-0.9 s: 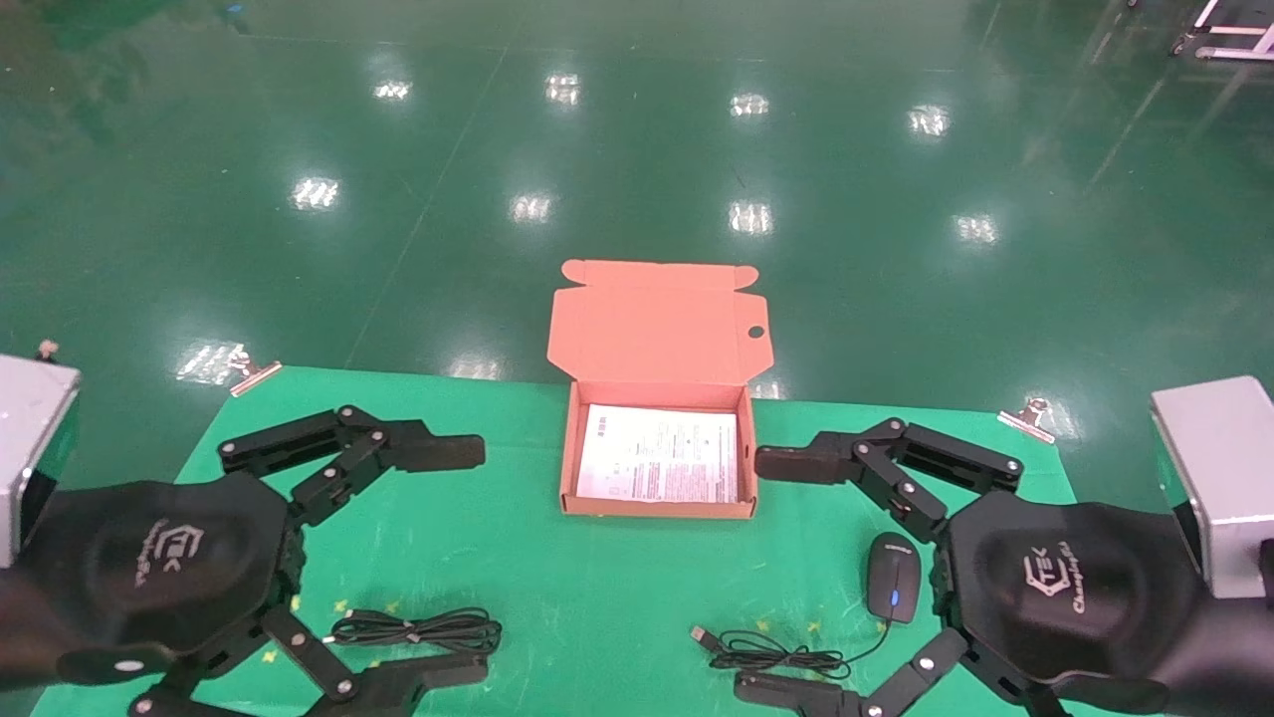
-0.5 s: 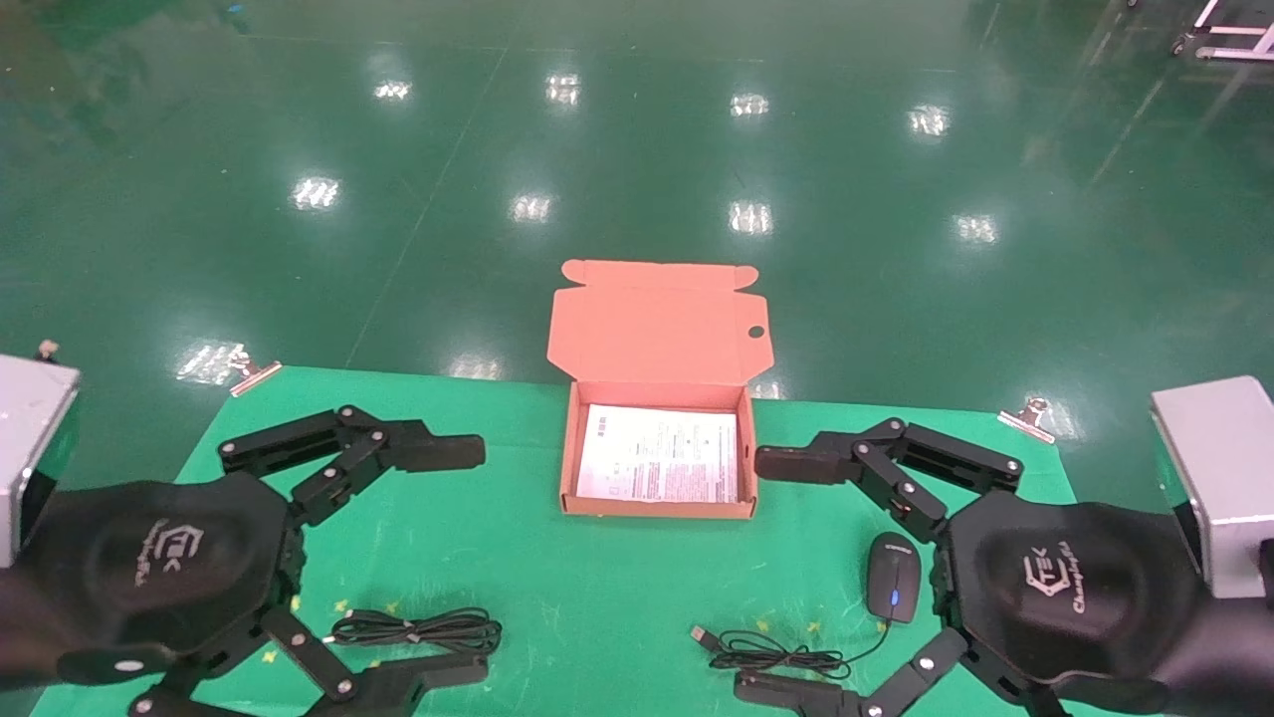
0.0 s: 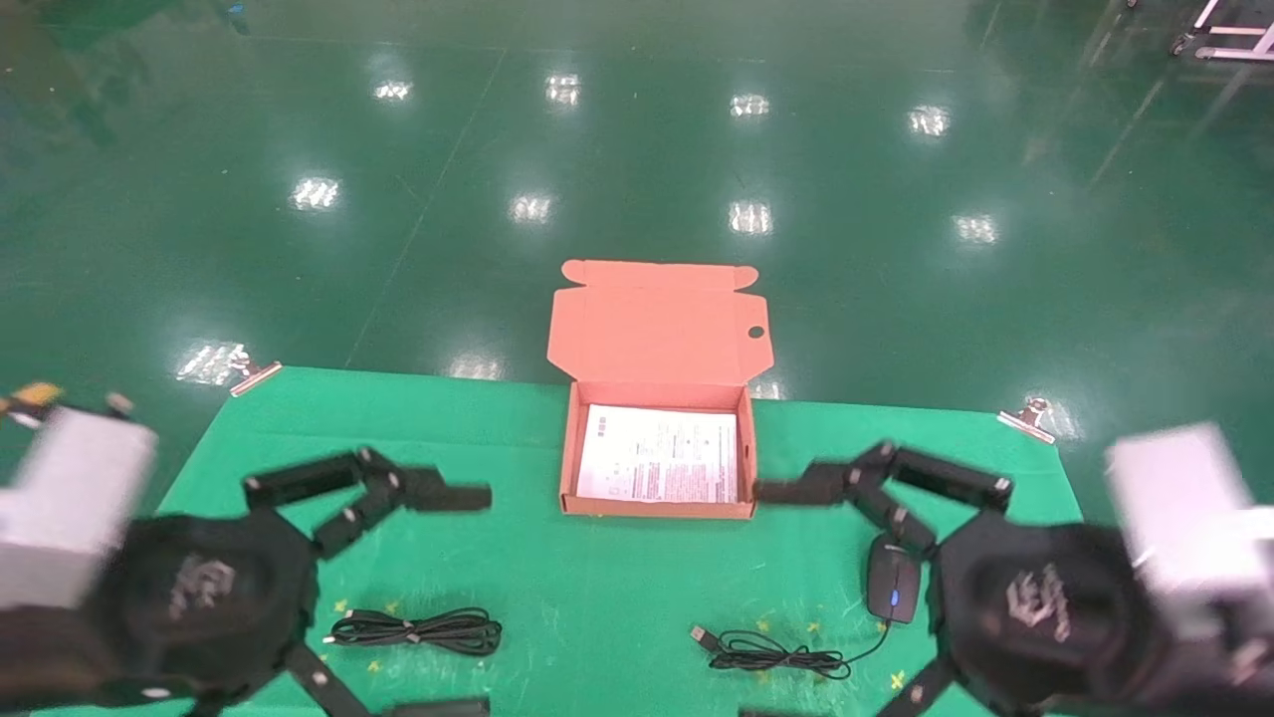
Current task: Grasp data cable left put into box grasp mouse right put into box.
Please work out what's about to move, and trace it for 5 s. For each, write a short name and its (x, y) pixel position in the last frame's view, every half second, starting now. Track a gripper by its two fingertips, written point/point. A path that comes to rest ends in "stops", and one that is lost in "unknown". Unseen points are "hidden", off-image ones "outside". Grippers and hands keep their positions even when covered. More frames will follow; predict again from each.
coiled black data cable: (414, 631) (414, 631) (414, 631) (414, 631) (414, 631) (414, 631) (415, 631) (416, 630) (412, 607) (427, 430) (480, 241)
black wired mouse: (894, 578) (894, 578) (894, 578) (894, 578) (894, 578) (894, 578) (894, 578) (894, 578) (890, 574) (861, 488) (690, 313)
robot's left gripper: (475, 694)/(480, 531) (447, 700)/(472, 582) (405, 690)/(437, 596) (413, 699)/(429, 612) (428, 682)/(429, 603) (412, 680)/(410, 605) (413, 674)/(411, 608) (416, 662)/(415, 623) (416, 640)/(416, 626) (425, 464)/(425, 454) (476, 276)/(474, 265)
robot's right gripper: (767, 709)/(766, 543) outside/(811, 638) outside/(861, 645) outside/(851, 640) outside/(827, 632) (835, 712)/(813, 630) (832, 707)/(813, 633) (825, 693)/(813, 649) (820, 665)/(817, 651) (839, 450)/(840, 444) (736, 205)/(737, 198)

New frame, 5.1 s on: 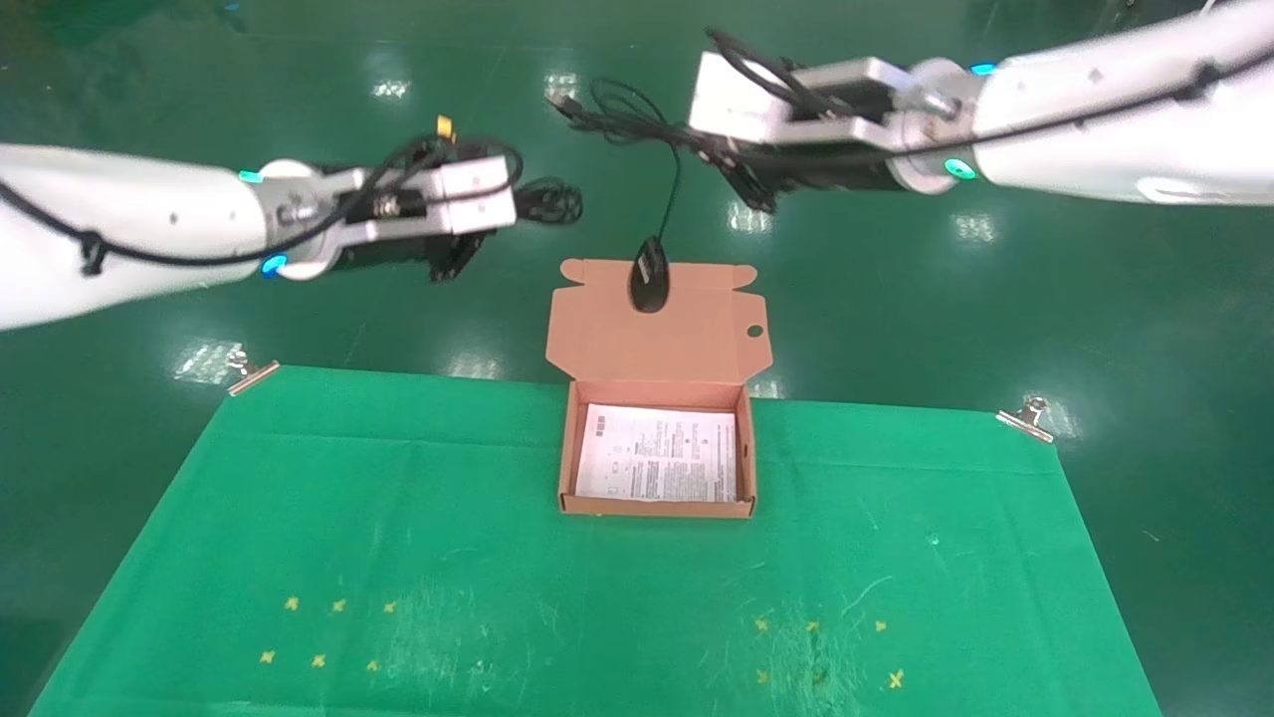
coiled black data cable: (492, 207) (496, 197) (434, 251) (386, 281) (400, 286) (471, 315) (541, 343) (640, 409) (662, 440) (657, 462) (653, 469)
black wired mouse: (649, 277) (659, 271) (632, 332) (628, 404) (625, 453) (632, 460) stops
robot's left gripper: (483, 252)/(481, 241) (483, 227)/(480, 216) (429, 271)/(427, 261) (378, 300)/(375, 290) (373, 303)/(371, 293) (384, 307)/(382, 296) (502, 347)/(501, 337) (625, 412)/(626, 403) (651, 445)/(652, 436) (649, 448)/(650, 434) (644, 340)/(644, 301)
robot's right gripper: (716, 176)/(717, 169) (674, 127)/(675, 120) (651, 216)/(652, 210) (637, 311)/(639, 305) (670, 395)/(672, 390) (680, 417)/(682, 410) (729, 359)/(737, 335) (795, 330)/(818, 273) (825, 334)/(858, 254) (828, 337)/(862, 253) (839, 239)/(876, 145)

